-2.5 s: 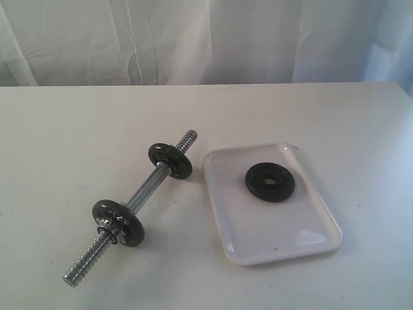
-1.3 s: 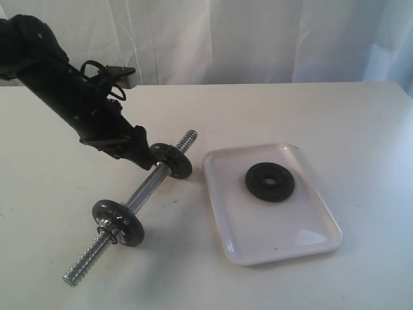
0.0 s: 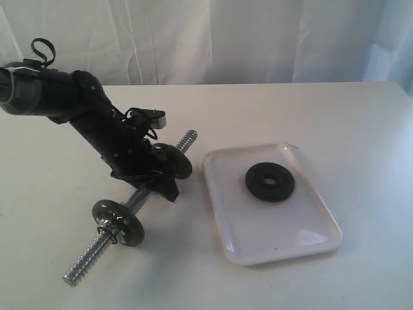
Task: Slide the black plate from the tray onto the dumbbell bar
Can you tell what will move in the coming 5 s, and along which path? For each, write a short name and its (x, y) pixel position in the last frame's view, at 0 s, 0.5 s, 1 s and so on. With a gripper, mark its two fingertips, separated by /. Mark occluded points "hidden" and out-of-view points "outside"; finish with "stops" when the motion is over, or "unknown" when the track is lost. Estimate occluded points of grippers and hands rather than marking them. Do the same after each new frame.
chrome dumbbell bar with plates: (139, 198) (139, 198) (139, 198) (140, 199) (137, 194) (140, 186) (143, 178) (145, 175) (147, 172) (139, 186) (128, 206)
robot's left gripper: (146, 188)/(178, 195) (146, 192)/(178, 199) (146, 194)/(178, 201) (155, 198)/(171, 201) (161, 193)/(174, 197) (161, 175)/(173, 181) (165, 164)/(176, 171) (165, 168)/(176, 175) (166, 159)/(176, 168) (156, 180)/(168, 188) (144, 190)/(155, 200)

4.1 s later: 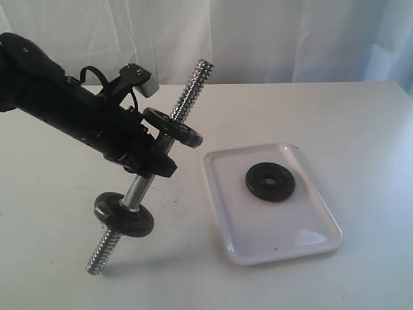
chrome dumbbell bar with plates: (148, 171) (137, 190) (126, 209) (120, 218) (121, 217) stops
robot's left gripper: (166, 161)/(177, 169) (153, 184)/(165, 193) (142, 195)/(153, 206) (140, 206)/(151, 216) (140, 205)/(152, 216) (140, 203)/(152, 214) (140, 201)/(151, 211) stops
robot's right gripper: outside outside outside outside outside (345, 69)/(345, 69) (310, 112)/(334, 101) (276, 138)/(314, 125) (249, 153)/(289, 132) (245, 183)/(280, 154) (251, 177)/(281, 149)

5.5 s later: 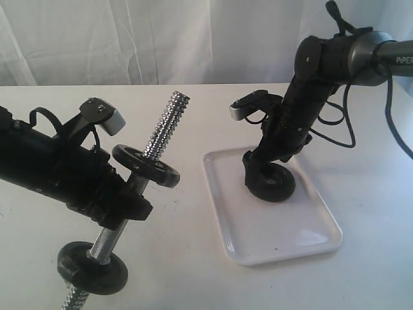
black weight plate: (270, 182) (270, 182) (269, 183) (269, 183) (269, 183) (271, 176) (274, 167) (247, 139) (219, 111) (205, 104) (200, 111)
chrome dumbbell bar with plates: (121, 214) (121, 214) (121, 214) (121, 214) (121, 214) (120, 215) (119, 216) (117, 219) (116, 222) (115, 224) (114, 226)
robot's left gripper: (139, 202)/(151, 211) (139, 202)/(151, 212) (139, 202)/(151, 212) (139, 202)/(151, 212) (139, 202)/(151, 212) (139, 202)/(151, 212) (137, 203)/(149, 214) (131, 214)/(142, 226) (131, 214)/(142, 227) (131, 215)/(142, 228) (131, 219)/(141, 232)
robot's right gripper: (250, 187)/(280, 162) (251, 188)/(281, 162) (250, 201)/(277, 171) (256, 206)/(280, 174) (257, 204)/(279, 175) (255, 207)/(284, 182) (252, 178)/(285, 163) (224, 93)/(260, 105) (204, 75)/(243, 96) (175, 86)/(217, 106) (164, 94)/(208, 112)

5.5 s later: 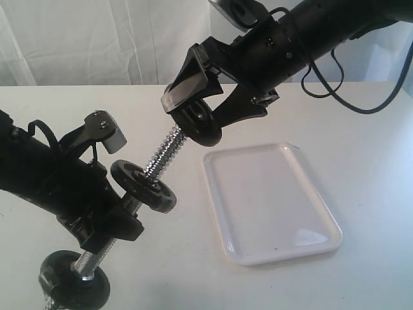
black weight plate: (194, 118) (195, 120) (195, 122) (196, 123) (176, 146) (176, 145) (161, 195) (146, 158) (144, 151) (143, 143) (142, 139)
chrome dumbbell bar with plates: (114, 227) (114, 228) (114, 228) (114, 227) (116, 224) (116, 223) (118, 233) (109, 209) (122, 202) (134, 196) (145, 192)
robot's left gripper: (131, 220)/(141, 234) (133, 221)/(141, 236) (134, 222)/(141, 239) (137, 218)/(143, 236) (141, 212)/(147, 230) (141, 211)/(148, 229) (139, 223)/(143, 243) (128, 193)/(141, 204) (144, 166)/(161, 160) (145, 173)/(161, 164) (145, 175)/(160, 165)
robot's right gripper: (165, 104)/(208, 121) (166, 107)/(208, 122) (166, 110)/(208, 125) (167, 113)/(209, 127) (147, 140)/(189, 147) (148, 142)/(187, 145) (152, 96)/(185, 94) (250, 69)/(250, 69) (294, 80)/(294, 80) (308, 77)/(308, 77) (311, 74)/(311, 74)

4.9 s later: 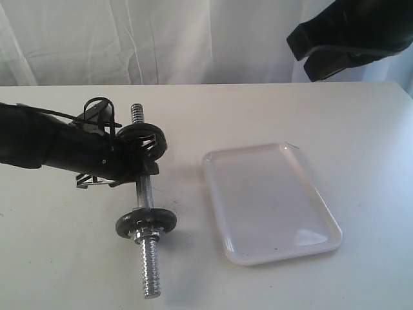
black weight plate: (141, 137) (145, 145) (148, 153) (148, 153) (182, 146) (188, 144) stops
chrome dumbbell bar with plates: (145, 191) (145, 196) (145, 200) (146, 200) (192, 192) (198, 190) stops
robot's left gripper: (145, 173)/(160, 164) (149, 187)/(164, 176) (149, 186)/(164, 176) (150, 186)/(164, 175) (163, 170)/(175, 159) (169, 167)/(171, 166) (168, 163)/(170, 161) (8, 50)/(11, 50) outside stops
robot's right gripper: (310, 74)/(310, 74) (317, 77)/(317, 77) (319, 77)/(319, 77) (319, 77)/(319, 77) (319, 78)/(319, 78) (319, 78)/(319, 78) (322, 80)/(322, 80) (368, 144)/(368, 144) (398, 198)/(398, 198) outside outside

